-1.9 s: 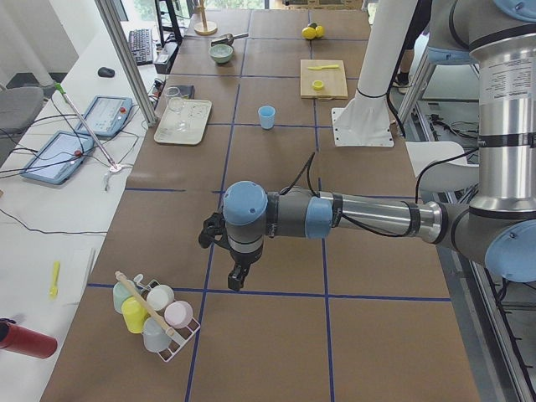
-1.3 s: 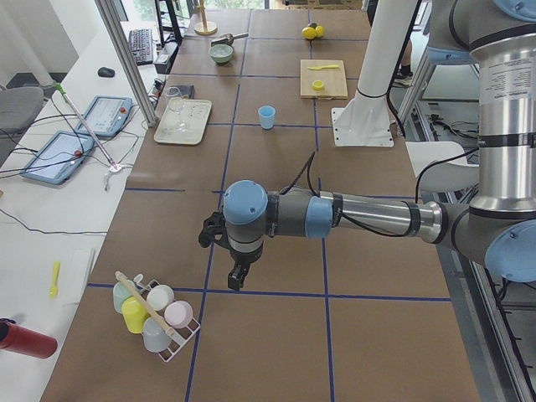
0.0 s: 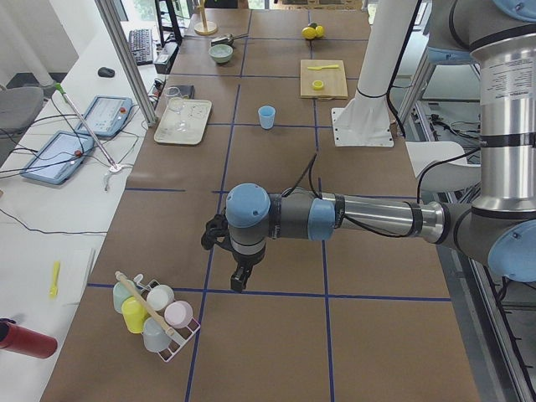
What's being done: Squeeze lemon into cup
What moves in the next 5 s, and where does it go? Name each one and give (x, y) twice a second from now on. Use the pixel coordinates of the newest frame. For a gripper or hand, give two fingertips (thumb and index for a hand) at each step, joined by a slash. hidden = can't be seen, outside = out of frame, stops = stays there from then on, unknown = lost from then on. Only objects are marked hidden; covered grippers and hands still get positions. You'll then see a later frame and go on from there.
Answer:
hand on the left: outside outside outside outside outside (110, 65)/(109, 73) (111, 67)/(115, 72) (111, 66)/(114, 72) (130, 42)/(137, 46) (137, 34)/(146, 37) (138, 33)/(147, 36)
hand on the right: outside outside (130, 10)/(134, 12) (130, 16)/(136, 16) (130, 24)/(138, 23) (131, 28)/(139, 27) stops
robot's right gripper: (276, 5)/outside (272, 27)/(268, 21) (288, 48)/(284, 41) (307, 69)/(304, 61) (312, 86)/(310, 77) (314, 89)/(312, 79) (315, 89)/(313, 79) (317, 90)/(315, 80) stops

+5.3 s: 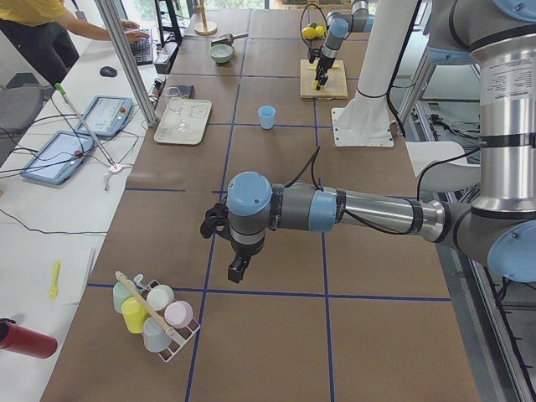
lemon slice: (317, 84) (318, 83) (315, 84) (311, 86) (299, 91) (280, 100) (267, 106) hidden hidden hidden hidden
hand on the left: (139, 33)/(148, 35) (139, 33)/(148, 35) (129, 45)/(136, 49) (117, 60)/(121, 64) (112, 62)/(115, 68) (113, 56)/(116, 61) (113, 53)/(116, 59) (111, 59)/(113, 64) (109, 64)/(110, 70) stops
robot's left gripper: (239, 277)/(254, 249) (238, 276)/(253, 248) (238, 276)/(253, 248) (238, 276)/(253, 249) (238, 276)/(253, 249) (239, 278)/(254, 250) (240, 279)/(254, 251) (240, 279)/(254, 251) (239, 279)/(254, 251) (237, 273)/(252, 246) (229, 256)/(247, 232)
robot's right gripper: (317, 90)/(316, 83) (317, 87)/(316, 83) (317, 84)/(316, 81) (314, 88)/(314, 84) (294, 94)/(295, 91) (274, 103)/(275, 99) (266, 109)/(266, 105) (265, 111)/(266, 103) (265, 110)/(267, 98) (257, 88)/(256, 76) (245, 50)/(241, 40)

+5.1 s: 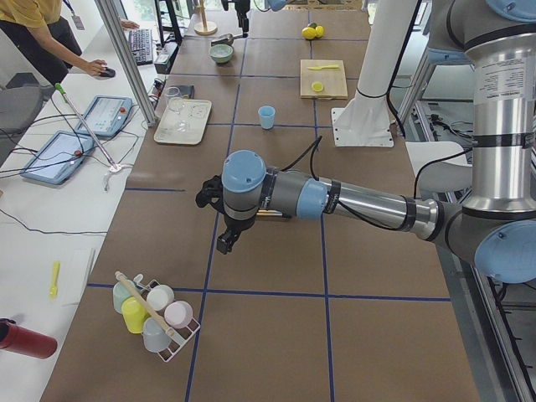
hand on the left: (106, 64)/(106, 70) (103, 45)/(103, 50) (100, 26)/(101, 31) (97, 9)/(99, 15) outside outside outside outside outside outside outside
hand on the right: (131, 28)/(139, 27) (130, 26)/(138, 24) (129, 23)/(138, 22) (127, 20)/(136, 20) (120, 18)/(126, 20) (116, 17)/(120, 19) outside outside outside outside outside
robot's left gripper: (229, 249)/(247, 225) (221, 220)/(243, 199) (207, 204)/(230, 185) (215, 209)/(229, 187) (230, 208)/(234, 190) (234, 213)/(236, 200) (241, 216)/(243, 204) (243, 218)/(245, 206) stops
robot's right gripper: (245, 39)/(241, 29) (263, 13)/(260, 4) (275, 1)/outside (280, 1)/outside stops

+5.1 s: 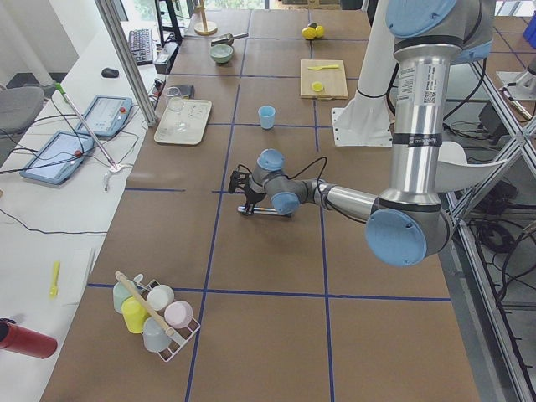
steel muddler with black tip: (265, 211) (257, 181) (249, 151) (249, 111) (253, 90) (254, 82) (260, 82) (262, 83) (263, 84) (263, 85) (261, 73)
robot's left gripper: (245, 216)/(247, 208) (244, 204)/(245, 199) (232, 150)/(236, 146) (234, 100)/(239, 96) (246, 62)/(251, 60) (247, 63)/(253, 62) (256, 64)/(261, 62) (257, 73)/(262, 72) (260, 84)/(265, 83) (257, 72)/(262, 71) (252, 55)/(257, 54)

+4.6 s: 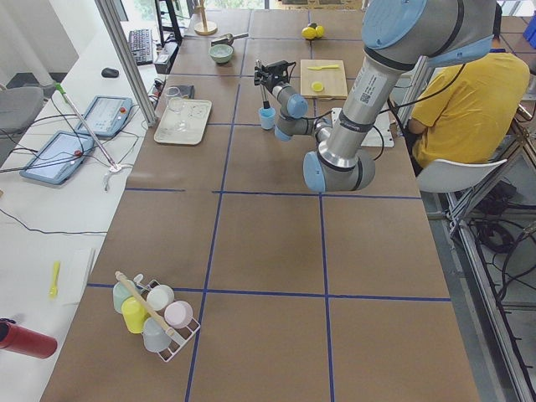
steel muddler with black tip: (263, 85) (261, 71) (264, 88) (267, 110) (270, 140) (273, 171) (268, 191) (258, 203) (250, 211) stops
robot's left gripper: (256, 69)/(262, 68) (252, 54)/(257, 53) (252, 64)/(257, 61) (251, 103)/(255, 99) (258, 139)/(261, 135) (257, 174)/(259, 168) (247, 200)/(249, 195) (236, 212)/(238, 207) (229, 216)/(231, 210) (214, 219)/(223, 204) (189, 228)/(207, 212)

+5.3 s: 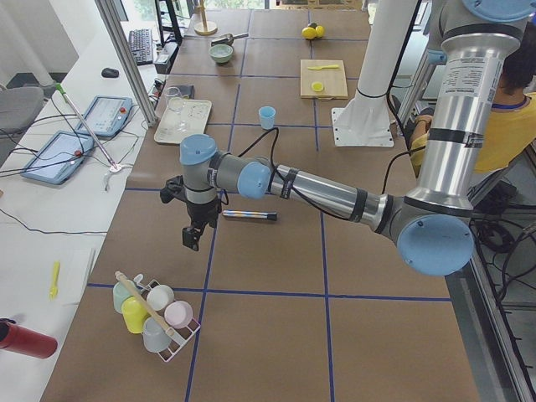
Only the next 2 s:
robot's left gripper: (196, 250)/(213, 229) (228, 295)/(242, 267) (238, 299)/(251, 269) (236, 295)/(246, 265) (235, 296)/(246, 265)

